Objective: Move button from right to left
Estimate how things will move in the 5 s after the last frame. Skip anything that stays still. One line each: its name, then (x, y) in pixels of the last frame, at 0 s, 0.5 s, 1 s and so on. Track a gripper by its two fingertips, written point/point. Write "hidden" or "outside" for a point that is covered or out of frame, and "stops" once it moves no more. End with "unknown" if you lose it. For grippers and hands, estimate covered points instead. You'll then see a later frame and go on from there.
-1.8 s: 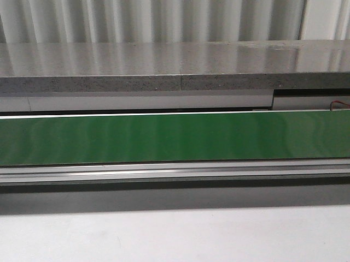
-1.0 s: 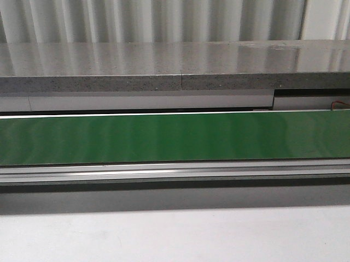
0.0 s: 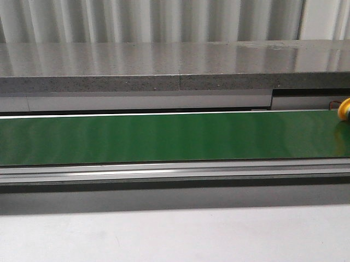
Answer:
push button with yellow cap and blue base: (347, 111) (340, 116) (330, 121) (313, 121) (295, 122) (277, 122) (259, 123) (241, 123) (223, 124) (204, 124) (186, 124)
robot's left gripper: outside outside outside outside outside outside outside outside outside outside outside/(38, 77)

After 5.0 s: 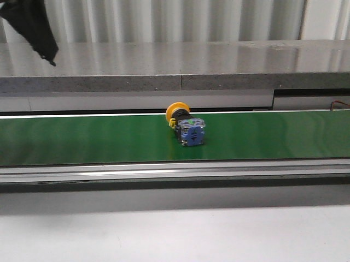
push button with yellow cap and blue base: (186, 124) (166, 125) (150, 126) (142, 124) (121, 100) (58, 77) (1, 60) hidden hidden hidden hidden
robot's left gripper: outside/(38, 77) (83, 97)/(137, 88) (127, 128)/(181, 122) (132, 151)/(164, 150) (128, 129)/(155, 128) (28, 98)/(55, 101) outside outside outside stops

